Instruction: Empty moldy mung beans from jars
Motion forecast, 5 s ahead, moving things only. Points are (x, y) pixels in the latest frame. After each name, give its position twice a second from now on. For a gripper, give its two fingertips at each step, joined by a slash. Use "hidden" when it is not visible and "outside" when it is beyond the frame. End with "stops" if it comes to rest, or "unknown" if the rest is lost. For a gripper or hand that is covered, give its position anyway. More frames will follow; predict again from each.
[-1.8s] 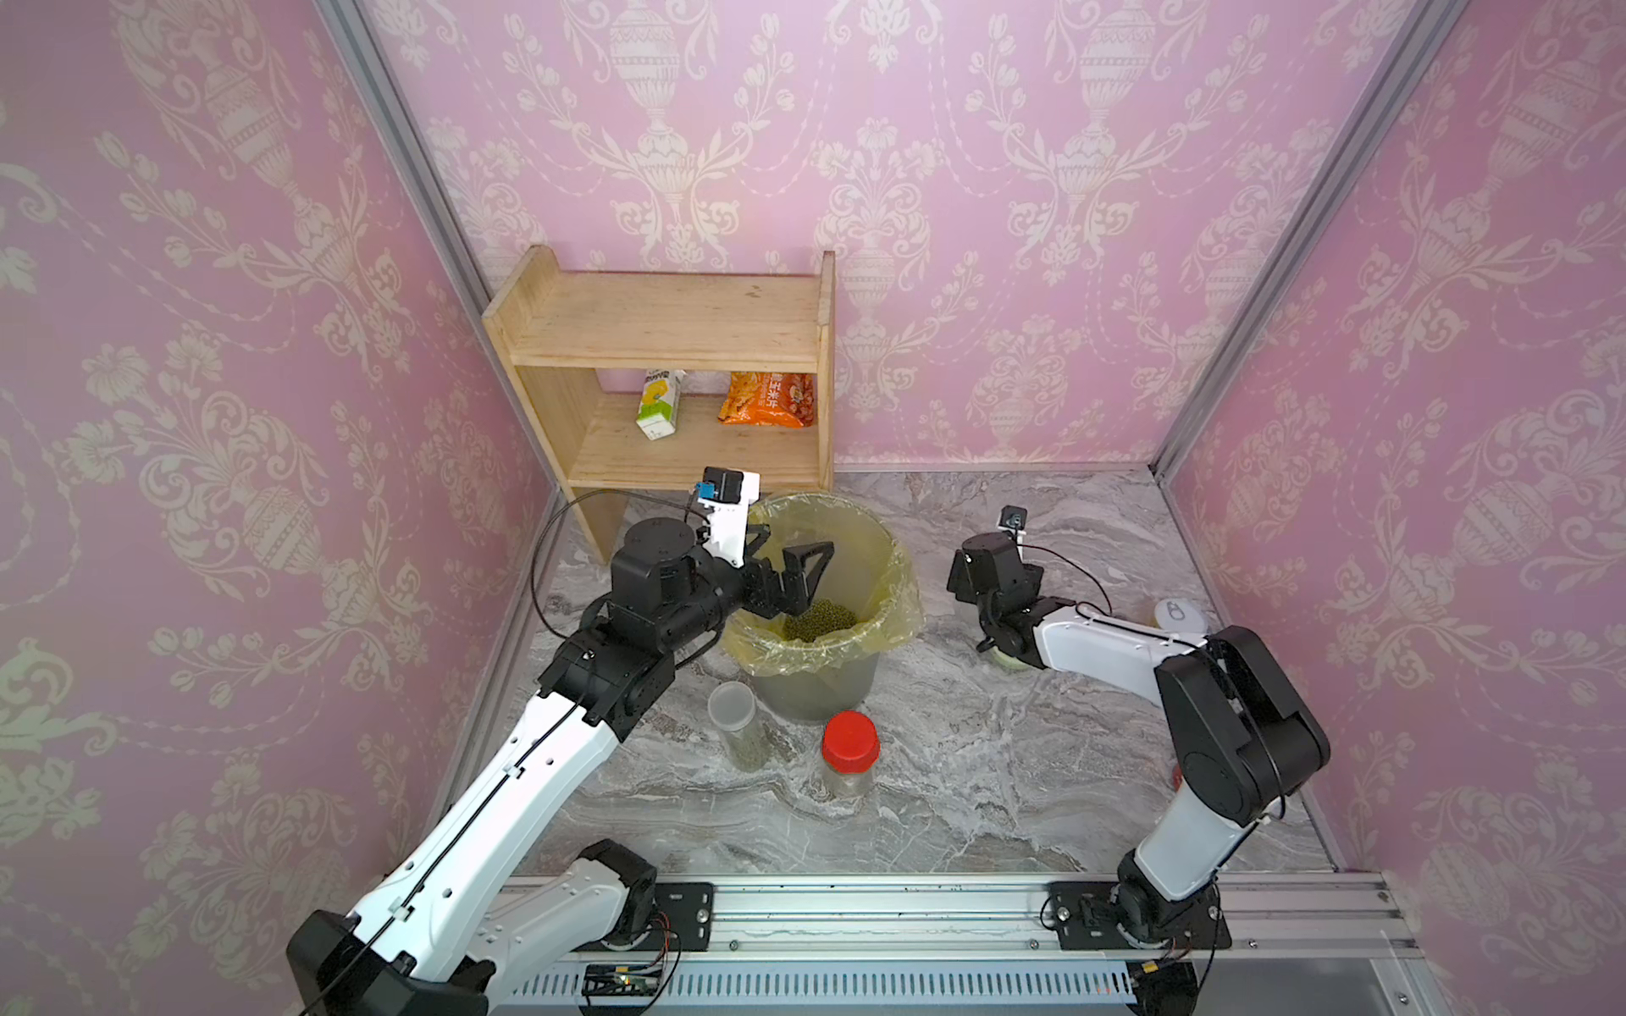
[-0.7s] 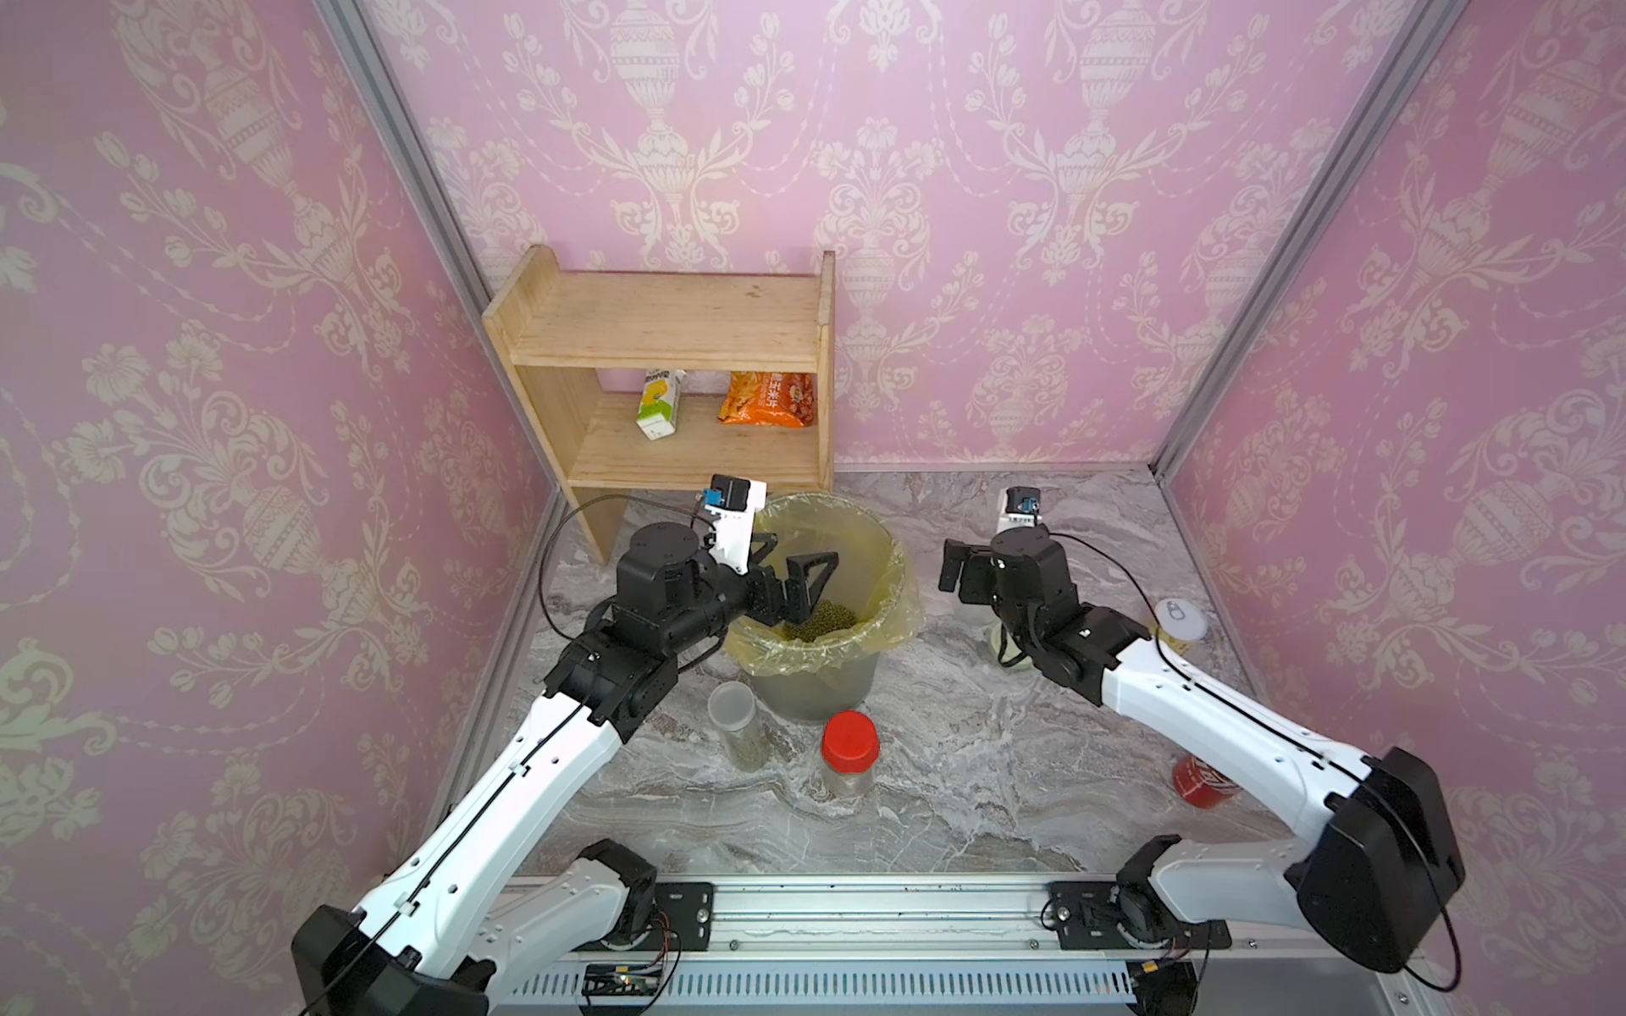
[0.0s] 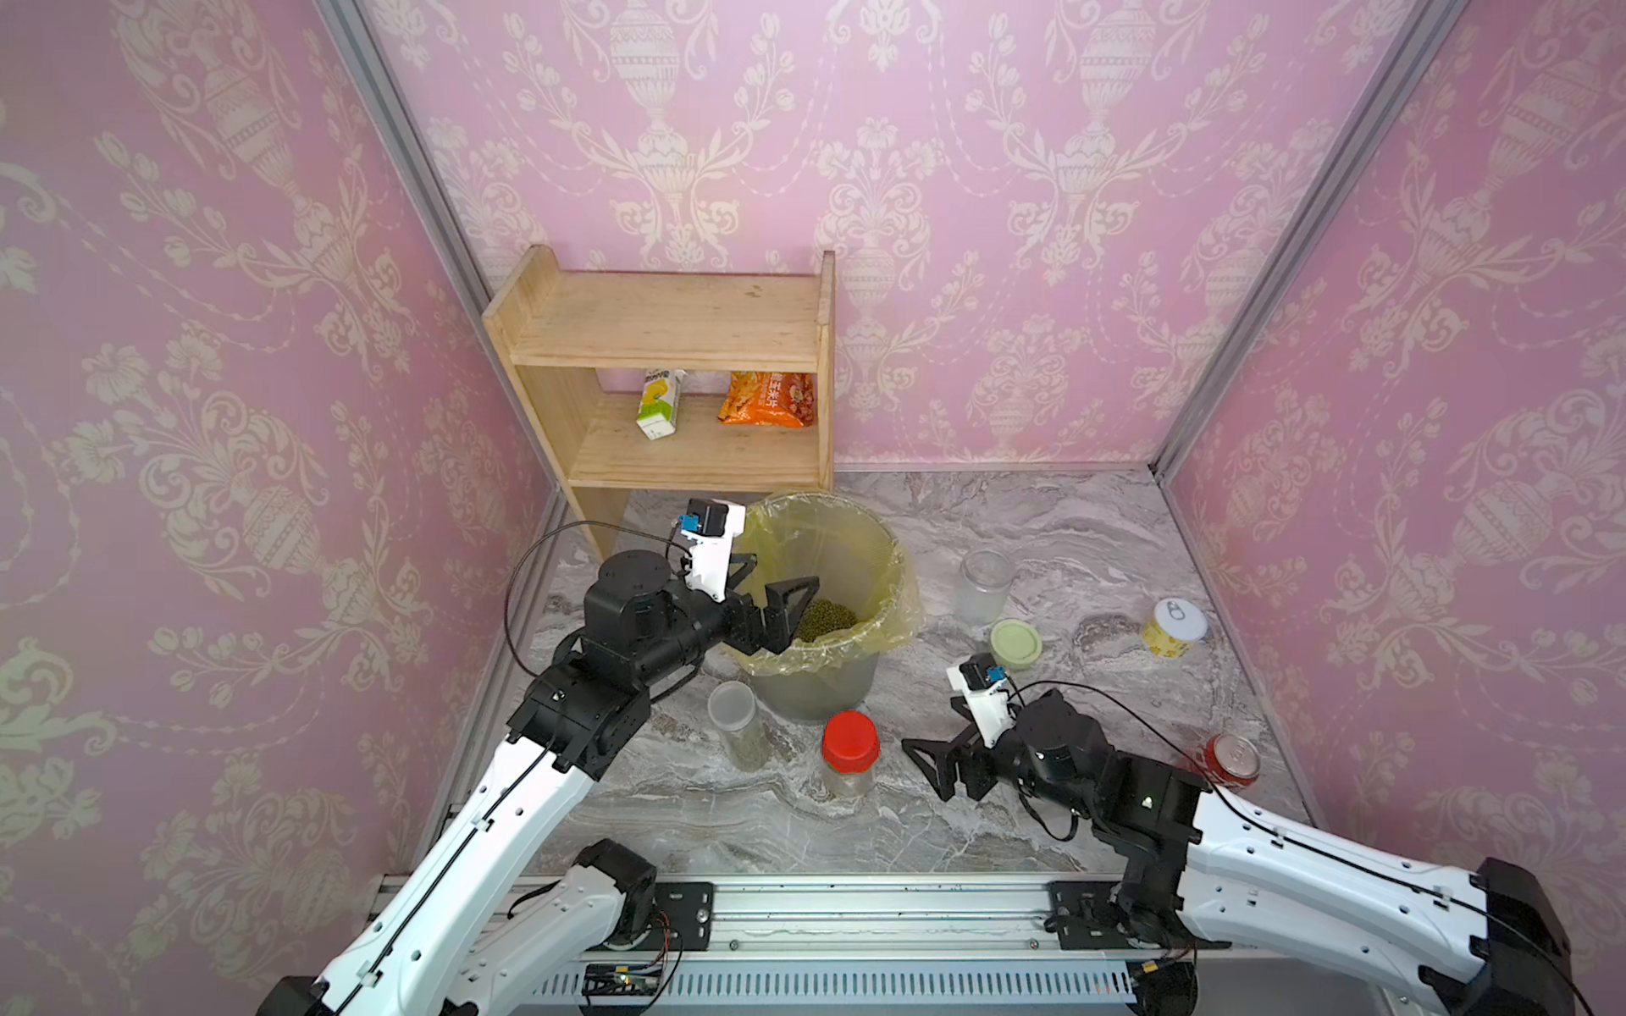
clear plastic jar: (849, 767) (849, 767) (849, 767) (849, 764) (852, 758) (862, 747) (894, 728) (984, 680) (988, 591) (920, 518) (870, 482)
red jar lid: (849, 739) (849, 739) (849, 739) (849, 738) (853, 732) (865, 720) (898, 702) (1000, 656) (1006, 565) (941, 485) (900, 446)
robot's left gripper: (758, 560)/(817, 583) (746, 570)/(805, 591) (740, 568)/(800, 589) (735, 567)/(796, 587) (732, 568)/(793, 587) (729, 572)/(791, 591) (747, 573)/(807, 590) (763, 565)/(820, 583) (799, 545)/(848, 568) (821, 532)/(860, 575) (817, 512)/(859, 561)
robot's right gripper: (903, 743)/(949, 703) (854, 769)/(900, 718) (834, 772)/(881, 722) (825, 769)/(876, 725) (826, 760)/(873, 726) (834, 744)/(878, 719) (860, 727)/(906, 706) (965, 676)/(1015, 665) (970, 587)/(1026, 568) (883, 497)/(932, 484) (849, 477)/(888, 475)

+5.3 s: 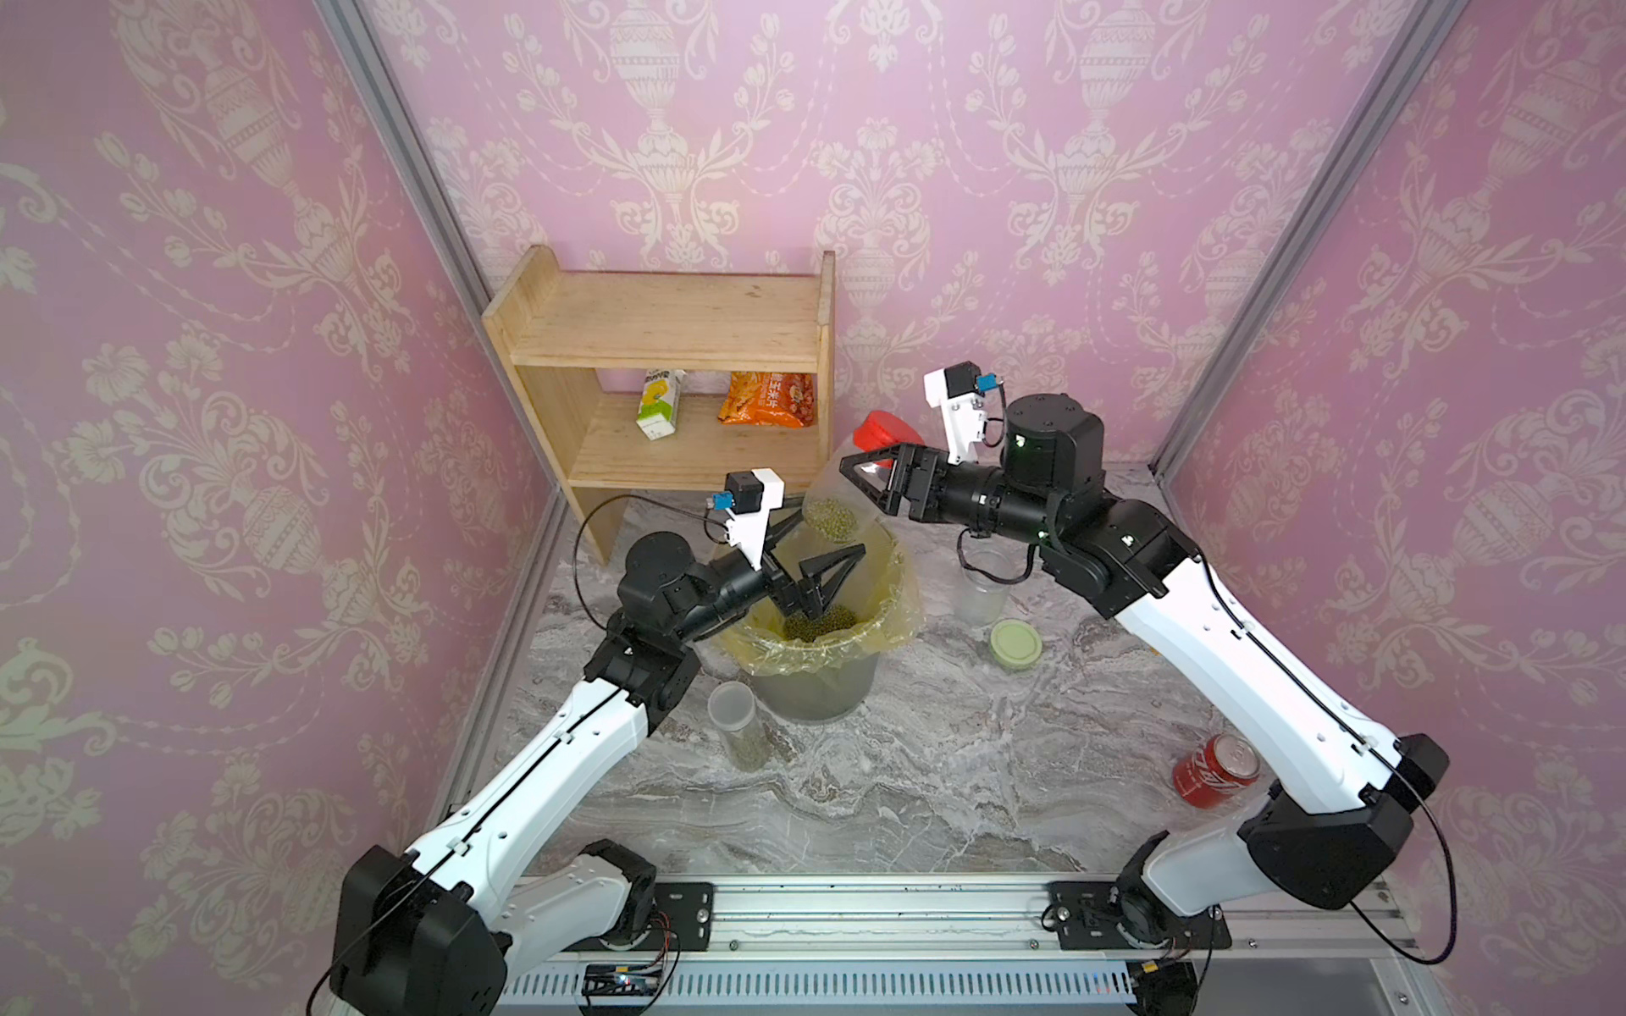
clear plastic jar: (856, 472) (842, 465) (828, 458) (824, 452) (816, 452) (802, 460) (797, 474) (816, 511) stops
red jar lid: (889, 439) (877, 429) (868, 423) (865, 419) (856, 420) (839, 428) (833, 442) (851, 480) (856, 484) (854, 478) (856, 470)
robot's left gripper: (816, 502)/(862, 548) (815, 472)/(865, 515) (817, 446)/(867, 487) (826, 442)/(863, 477) (820, 443)/(853, 476) (790, 445)/(821, 472) (782, 470)/(818, 501) (802, 498)/(837, 534) stops
robot's right gripper: (844, 463)/(879, 469) (836, 451)/(866, 463) (829, 440)/(857, 456) (827, 436)/(855, 454) (824, 437)/(851, 456) (818, 449)/(850, 470) (850, 452)/(884, 474) (854, 453)/(889, 477) (848, 453)/(878, 476) stops

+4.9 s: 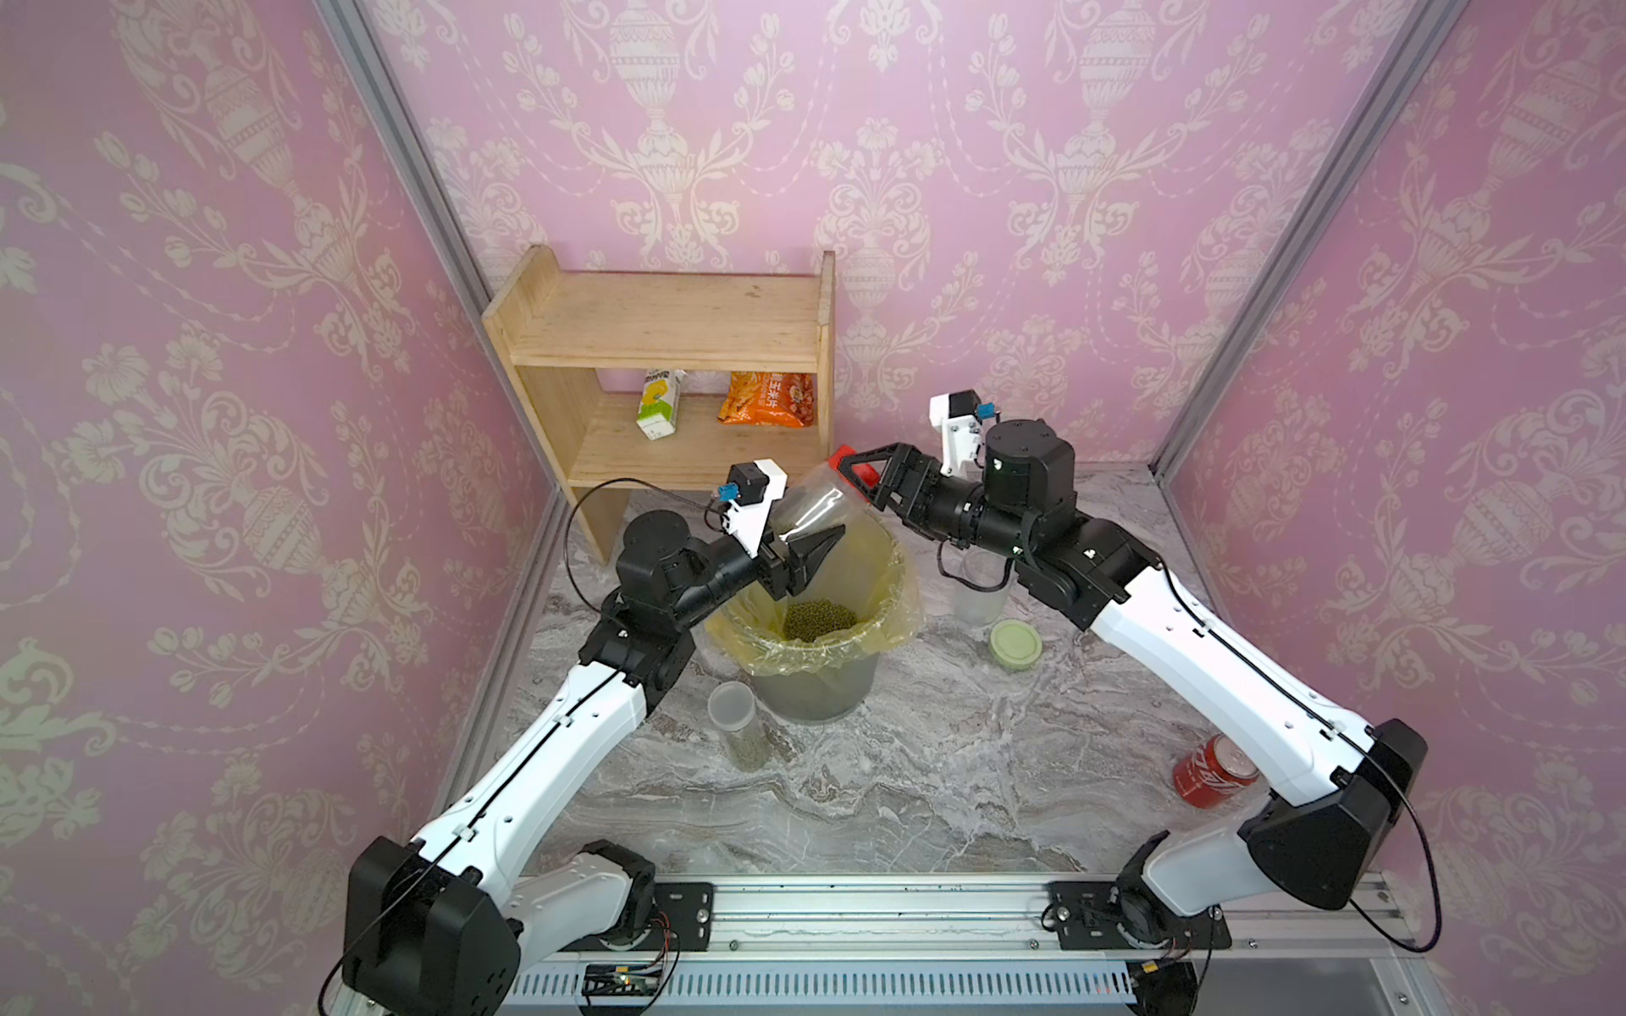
robot's right gripper: (842, 462)/(876, 485) (839, 461)/(869, 484) (837, 459)/(857, 479) (841, 460)/(857, 478) (852, 464)/(865, 476) (855, 470)/(867, 474) (853, 466)/(869, 464) stops

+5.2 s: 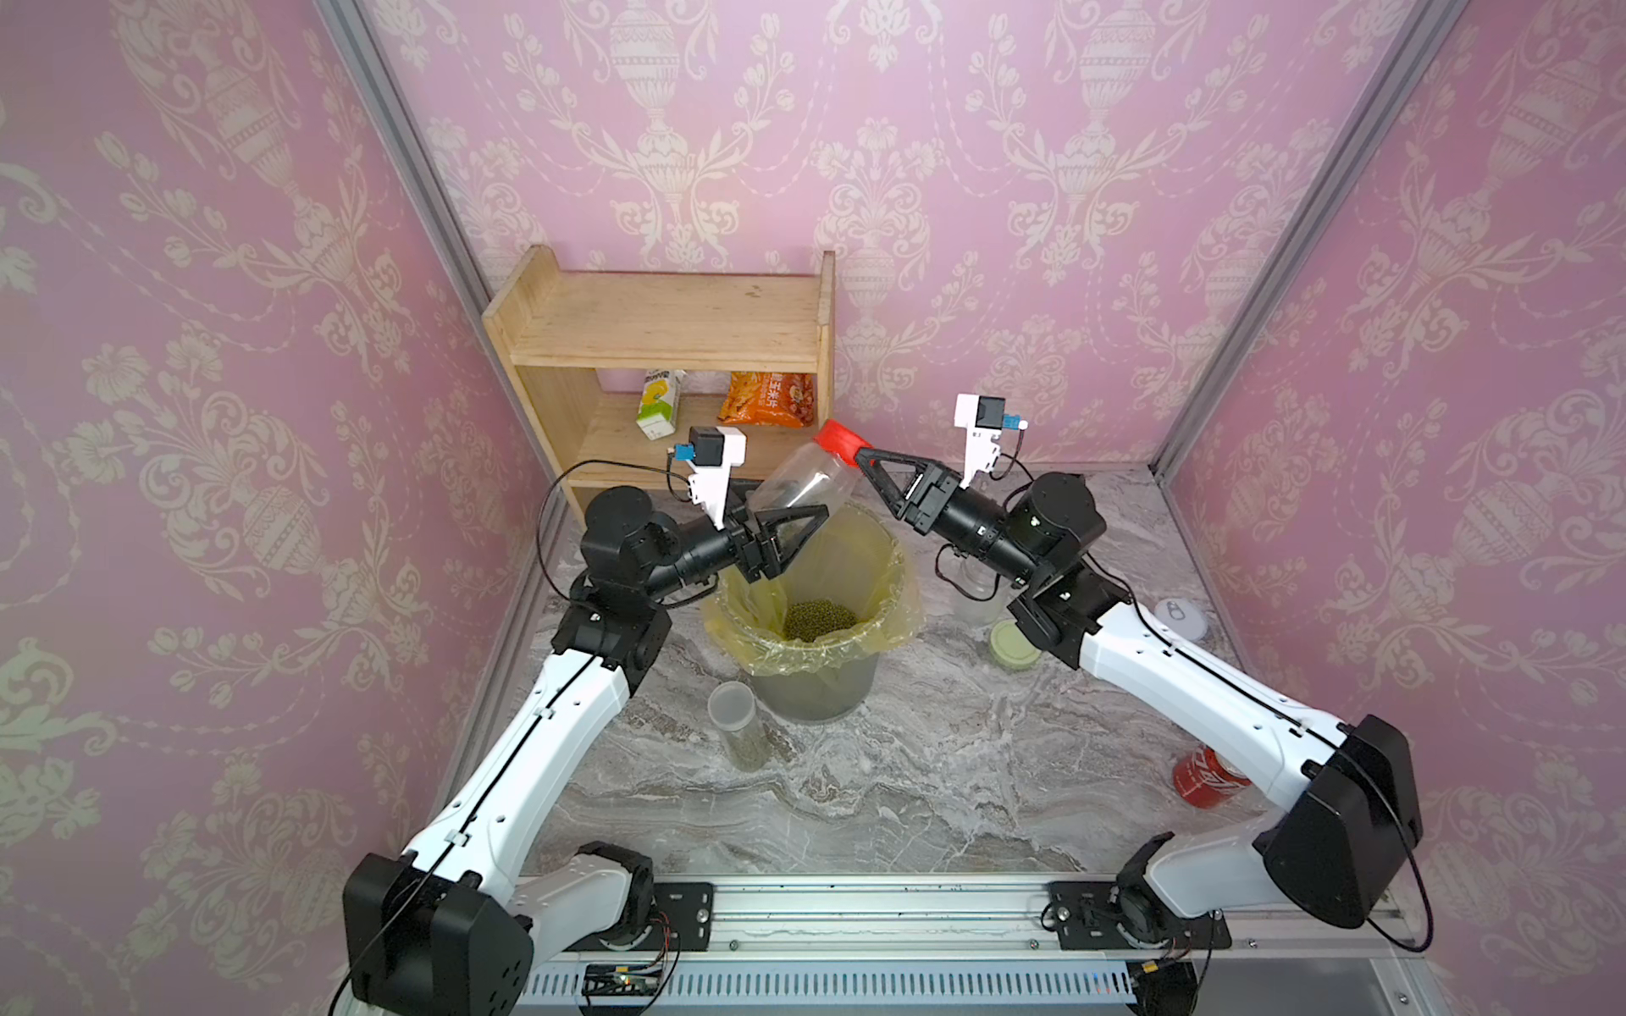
robot's right gripper: (860, 451)/(870, 453) (853, 457)/(863, 459) (842, 469)/(854, 470) (850, 469)/(864, 469) (847, 481)/(870, 482) (839, 445)/(859, 446) (825, 446)/(846, 449) stops

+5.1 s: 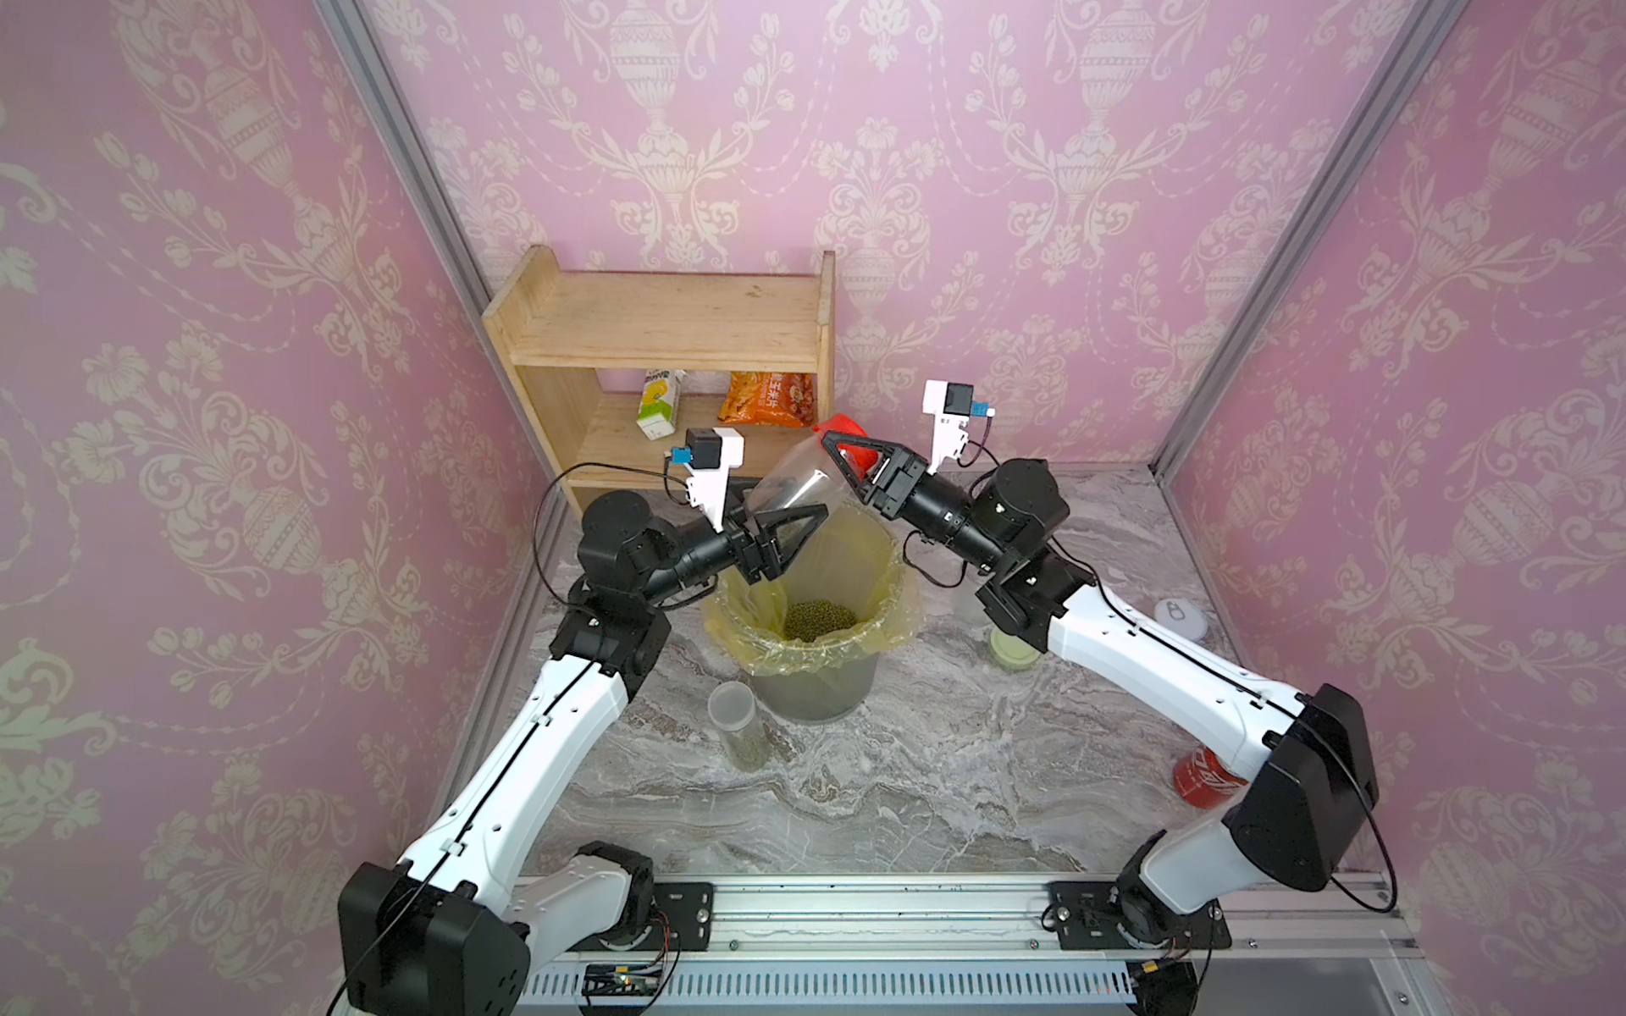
red jar lid: (851, 442) (856, 449) (861, 454) (866, 460) (870, 464) (871, 465) (881, 454) (912, 442) (995, 536) (1050, 622) hidden
robot's right gripper: (828, 435)/(842, 439) (837, 440)/(849, 446) (843, 445)/(855, 452) (850, 452)/(865, 458) (854, 456)/(867, 459) (856, 458)/(868, 460) (866, 447)/(879, 450) (887, 428)/(901, 435) (979, 525)/(1014, 529) (1028, 627)/(1071, 639) (1055, 641)/(1096, 665)

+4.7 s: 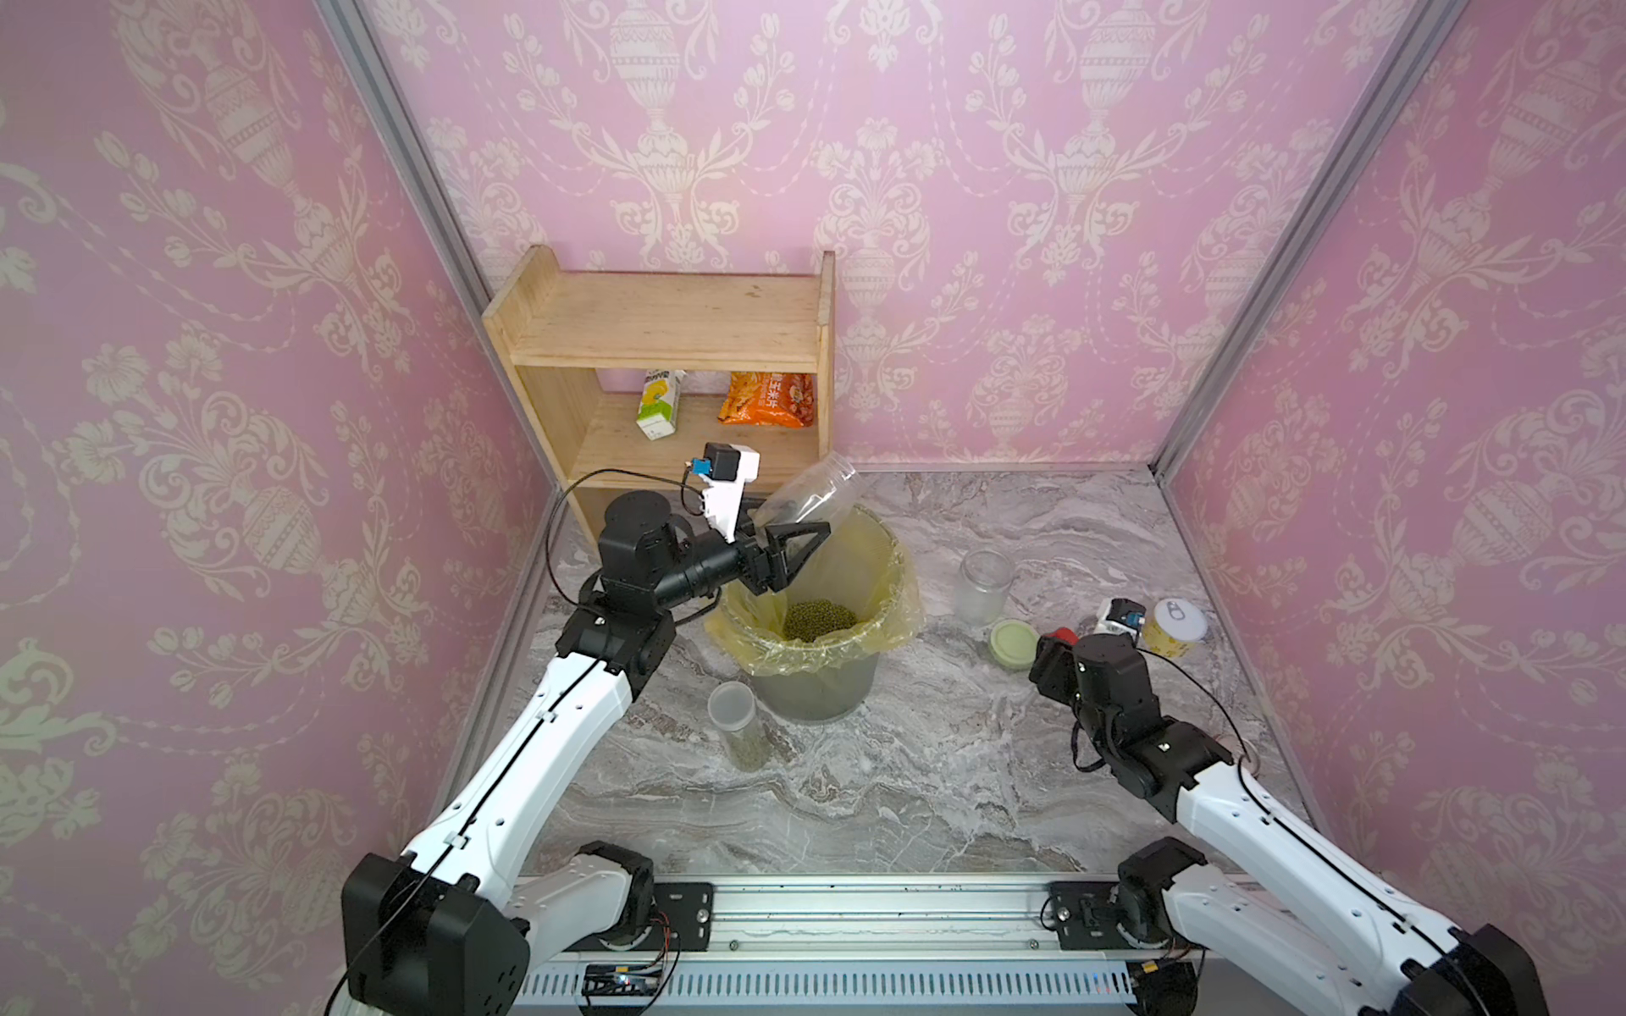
clear plastic jar: (808, 498) (810, 500) (810, 502) (807, 509) (804, 525) (801, 542) (795, 541) (795, 541) (816, 537) (861, 513) (892, 511)
red jar lid: (1062, 645) hidden hidden hidden hidden (1072, 607) (1072, 607) (1072, 607) (1072, 607) (1072, 607) hidden
robot's left gripper: (796, 506)/(827, 527) (799, 509)/(830, 530) (797, 511)/(828, 532) (791, 520)/(824, 539) (765, 552)/(802, 575) (759, 566)/(802, 582) (752, 554)/(800, 578) (754, 548)/(802, 574) (788, 543)/(834, 571) (843, 520)/(884, 545) (875, 518)/(914, 545)
robot's right gripper: (1041, 640)/(1084, 657) (1045, 627)/(1089, 654) (1038, 622)/(1092, 653) (1037, 601)/(1096, 633) (1016, 613)/(1078, 637) (1006, 618)/(1069, 637) (1008, 619)/(1071, 637) (997, 626)/(1058, 640) (979, 581)/(1009, 599) (943, 535)/(954, 548) (937, 496)/(940, 512)

